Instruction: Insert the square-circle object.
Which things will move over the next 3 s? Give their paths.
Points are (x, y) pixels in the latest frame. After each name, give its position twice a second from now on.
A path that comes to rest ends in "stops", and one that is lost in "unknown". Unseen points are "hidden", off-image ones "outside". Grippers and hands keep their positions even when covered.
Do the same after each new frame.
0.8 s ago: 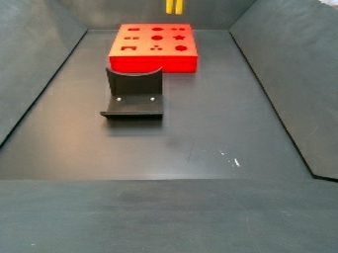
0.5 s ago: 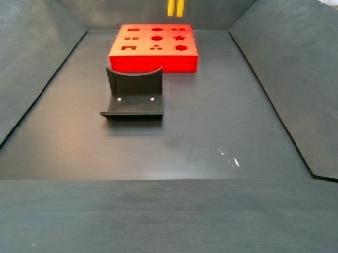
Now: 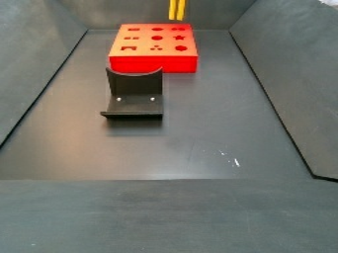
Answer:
yellow square-circle peg: (177, 10) (177, 10) (178, 13) (181, 13) (179, 13) (181, 13) (184, 14)

